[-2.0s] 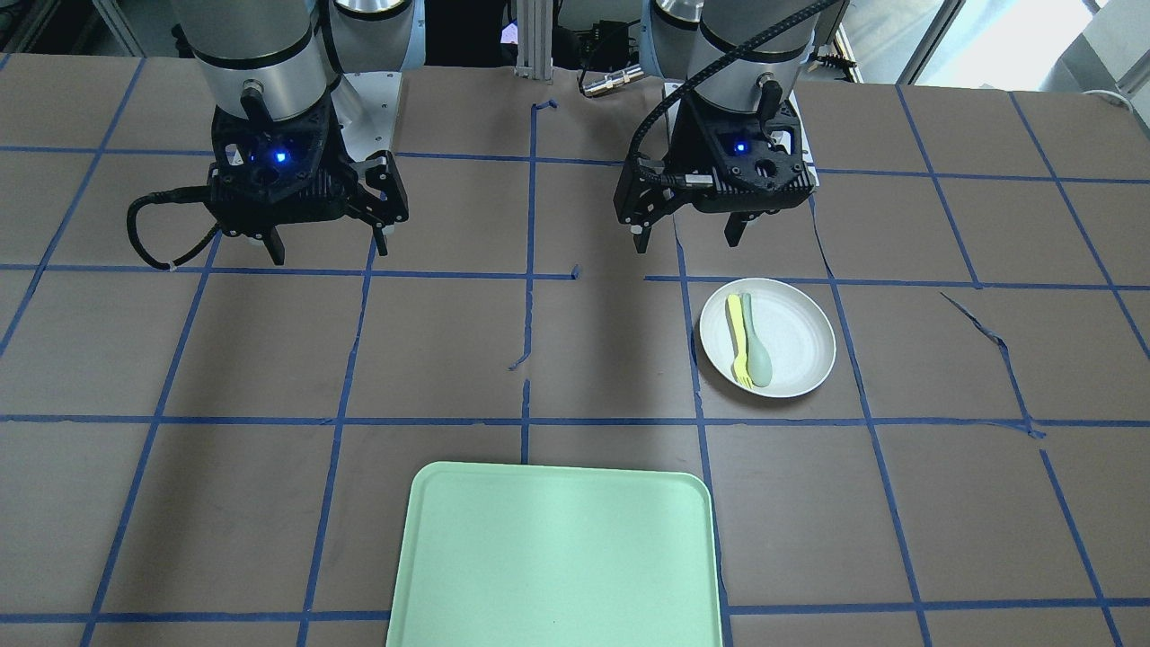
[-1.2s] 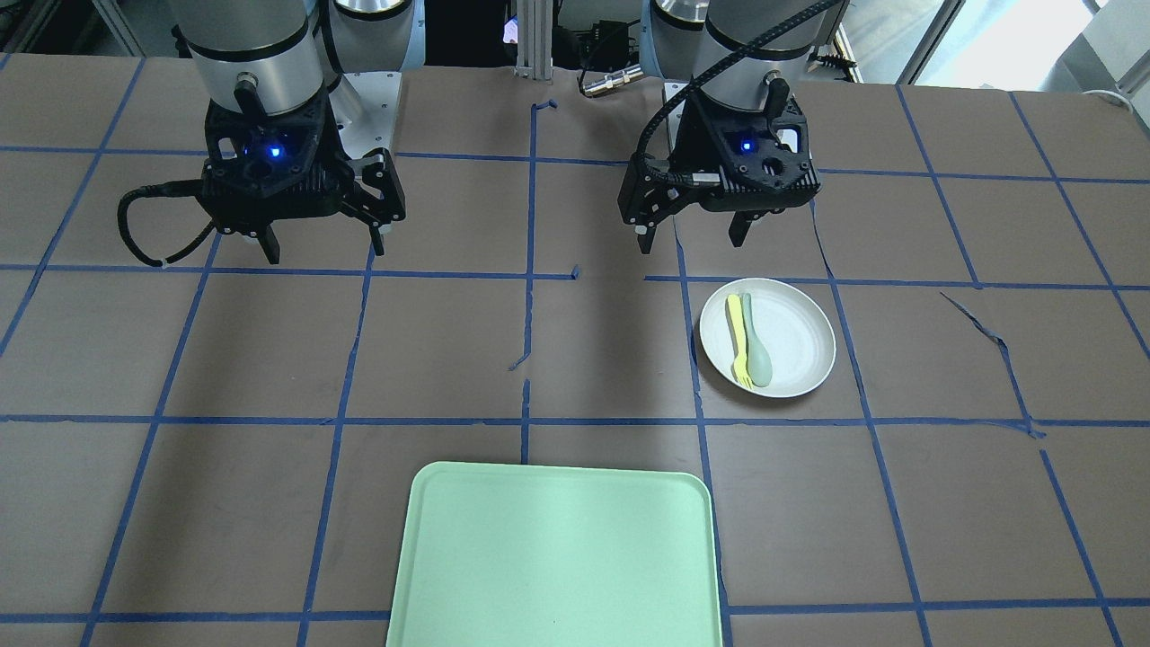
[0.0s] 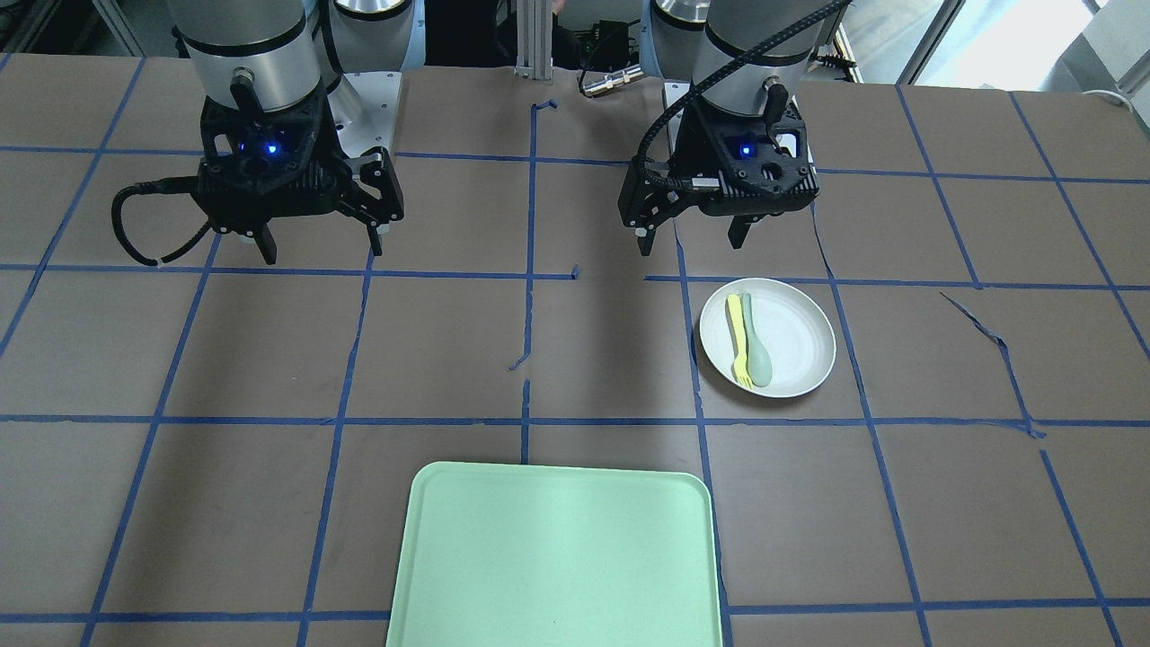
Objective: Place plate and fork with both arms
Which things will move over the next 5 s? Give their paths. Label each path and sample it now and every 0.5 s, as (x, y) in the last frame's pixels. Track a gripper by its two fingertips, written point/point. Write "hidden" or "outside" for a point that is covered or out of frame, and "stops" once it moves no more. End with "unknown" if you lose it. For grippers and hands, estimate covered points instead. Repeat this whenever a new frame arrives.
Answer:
white round plate: (767, 338) (767, 338) (767, 338) (767, 338) (767, 338) (768, 344) (771, 363) (773, 381) (724, 452) (628, 558) (574, 586)
yellow plastic fork: (739, 340) (739, 340) (739, 340) (739, 340) (739, 340) (739, 346) (739, 365) (740, 383) (692, 453) (599, 559) (549, 590)
pale green spoon: (755, 341) (755, 341) (755, 341) (755, 341) (755, 341) (755, 347) (757, 364) (759, 381) (713, 448) (623, 550) (571, 584)
robot's left gripper: (730, 242)/(647, 248) (730, 244)/(647, 249) (736, 249)/(651, 246) (803, 284)/(728, 281) (871, 312)/(817, 311) (857, 327)/(813, 328) (824, 332)/(809, 333) (840, 351)/(837, 351) (811, 443)/(809, 442) (686, 568)/(683, 567) (654, 595)/(636, 594)

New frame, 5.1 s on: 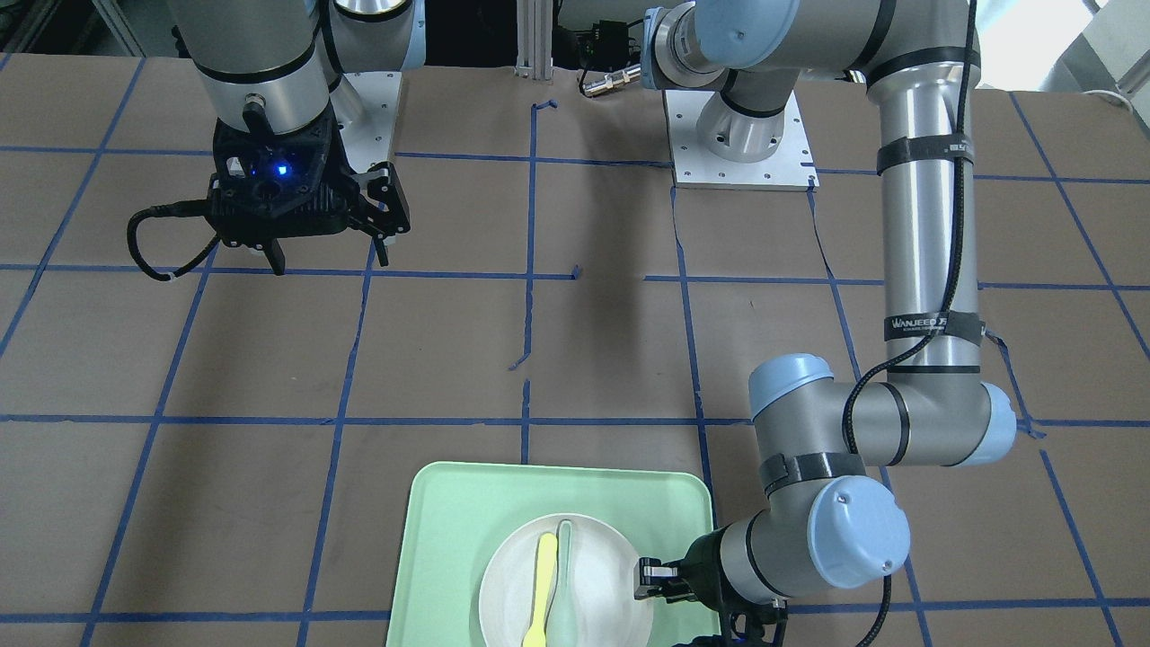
robot's left gripper: (660, 593)/(636, 590) (745, 512)/(673, 504) (788, 316)/(707, 313) (780, 218)/(700, 218) (766, 210)/(689, 212) (766, 215)/(688, 218) stops
robot's right gripper: (382, 262)/(287, 269) (382, 262)/(287, 270) (382, 263)/(287, 270) (382, 268)/(287, 274) (382, 280)/(285, 281) (437, 396)/(349, 393) (524, 545)/(444, 540) (551, 584)/(491, 581) (556, 581)/(512, 579) (555, 577)/(516, 576) (558, 575)/(526, 574)

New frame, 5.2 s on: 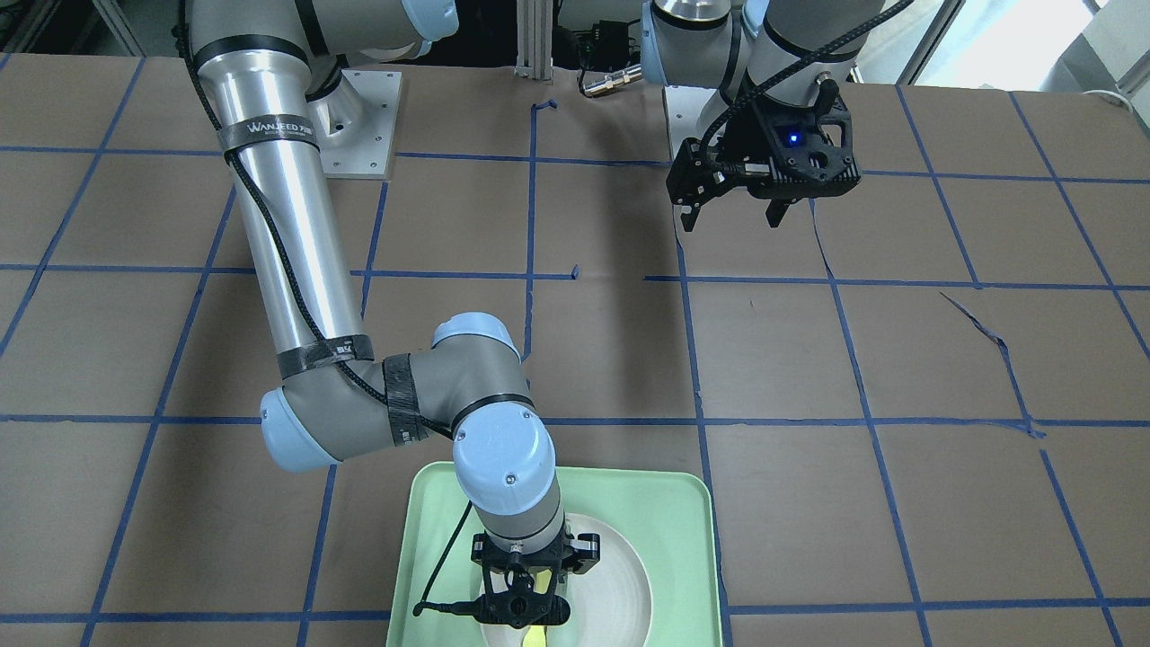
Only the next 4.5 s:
yellow plastic fork: (541, 595) (541, 595) (541, 595) (539, 595) (538, 595) (523, 593) (482, 589) (442, 584) stops
robot's right gripper: (561, 574)/(529, 574) (560, 574)/(530, 574) (559, 574)/(527, 575) (554, 570)/(524, 570) (548, 567)/(526, 567) (543, 566)/(525, 567) (476, 559)/(457, 561) (452, 550)/(433, 553) (454, 512)/(390, 523) (372, 330)/(277, 336)

